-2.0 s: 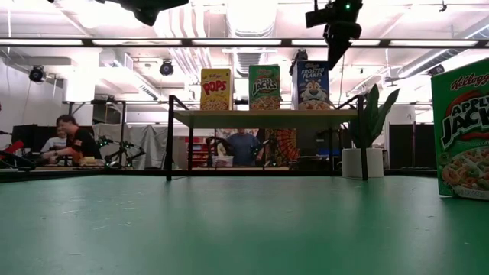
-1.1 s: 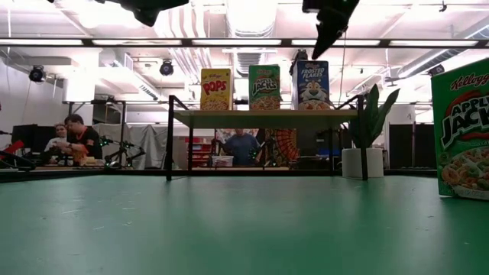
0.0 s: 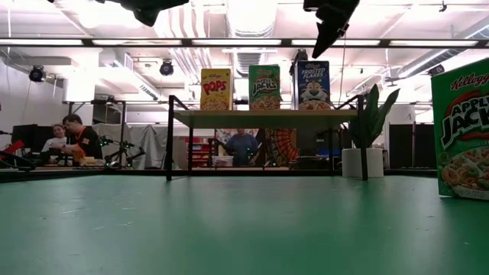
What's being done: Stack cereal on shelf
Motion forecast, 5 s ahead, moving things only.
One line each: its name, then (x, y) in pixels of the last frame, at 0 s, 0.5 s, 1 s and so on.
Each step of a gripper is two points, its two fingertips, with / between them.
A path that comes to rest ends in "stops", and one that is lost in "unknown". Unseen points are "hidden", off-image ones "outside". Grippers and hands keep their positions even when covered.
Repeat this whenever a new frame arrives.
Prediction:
robot's right gripper: (313, 56)/(313, 56) (311, 63)/(311, 63) (311, 63)/(311, 63) (306, 56)/(306, 56) (292, 62)/(292, 62) (297, 65)/(297, 65) (298, 66)/(298, 66) (299, 60)/(299, 60) (298, 19)/(298, 19) outside (483, 16)/(483, 17)

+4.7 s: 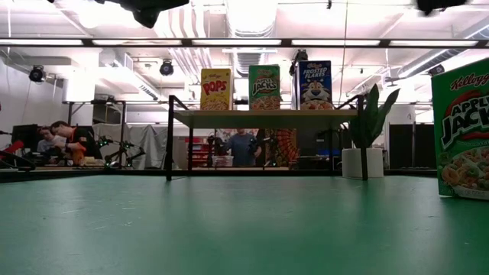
green Apple Jacks box: (471, 129) (471, 129) (471, 129) (468, 129) (461, 124) (452, 115) (372, 70) (297, 29) (277, 36) (271, 58) (268, 72)
robot's left gripper: outside outside outside outside outside outside outside (198, 2)/(198, 2) outside (219, 17)/(219, 17) (229, 27)/(229, 27)
robot's right gripper: (426, 11)/(426, 11) outside outside (473, 63)/outside (478, 83)/outside (468, 77)/(483, 83) (360, 28)/(369, 41) outside/(298, 8) (271, 4)/(274, 11) (267, 47)/(267, 50) (264, 63)/(263, 64)

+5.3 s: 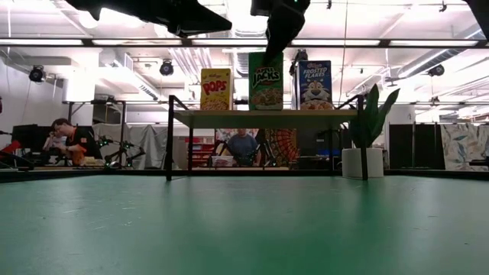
robot's left gripper: (229, 24)/(229, 24) (229, 26)/(229, 26) (231, 32)/(231, 32) (240, 55)/(240, 55) (240, 57)/(240, 57) (240, 57)/(240, 57) (240, 57)/(240, 57) (240, 57)/(240, 57) (250, 63)/(250, 63) (250, 59)/(250, 59) (245, 32)/(245, 32)
robot's right gripper: (265, 65)/(264, 66) (264, 63)/(263, 63) (266, 35)/(264, 37) (272, 64)/(272, 64) (270, 92)/(270, 92) (267, 91)/(267, 91) (268, 93)/(268, 93) (268, 73)/(268, 73) (300, 10)/(300, 10) (373, 39)/(373, 39) outside

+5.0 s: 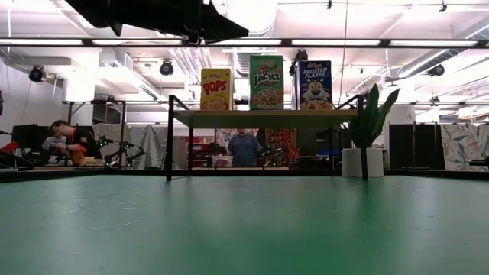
yellow Corn Pops box: hidden hidden hidden hidden hidden (487, 113) (422, 77) (327, 32) (267, 13) (233, 10) (227, 33)
robot's left gripper: (245, 32)/(245, 32) (243, 36)/(243, 36) (242, 32)/(242, 32) (241, 35)/(241, 35) (241, 35)/(241, 35) (237, 17)/(237, 17) outside outside outside outside outside
robot's right gripper: outside outside outside outside outside outside (449, 35)/(452, 47) outside/(337, 13) outside outside (224, 24)/(226, 24)

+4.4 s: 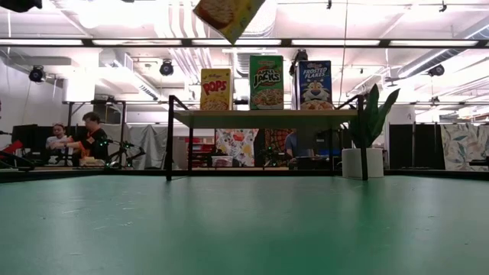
yellow Corn Pops box: (234, 5) (228, 29) (223, 52) (218, 71) (217, 74) (219, 80) (217, 80) (215, 82) stops
robot's right gripper: outside (223, 12)/(225, 13) (228, 55)/(229, 53) (227, 60)/(228, 58) (225, 60)/(226, 58) (224, 60)/(226, 59) (219, 57)/(221, 55) (216, 65)/(219, 62) (217, 61)/(220, 58) (217, 40)/(222, 39) (234, 54)/(234, 54)

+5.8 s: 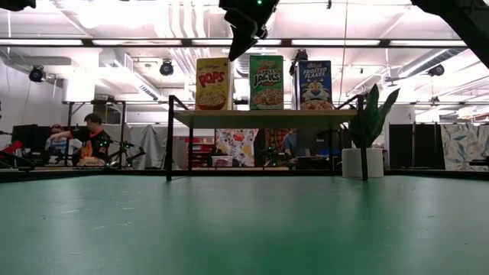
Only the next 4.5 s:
robot's left gripper: outside outside outside (166, 12)/(166, 12) (184, 63)/(184, 63) (193, 71)/(193, 71) stops
robot's right gripper: (232, 61)/(232, 61) (229, 60)/(229, 60) (226, 50)/(226, 50) (233, 37)/(233, 37) (253, 24)/(253, 24) (269, 21)/(269, 21) (270, 24)/(270, 24) (270, 25)/(270, 25) (270, 25)/(270, 25) (244, 18)/(244, 18)

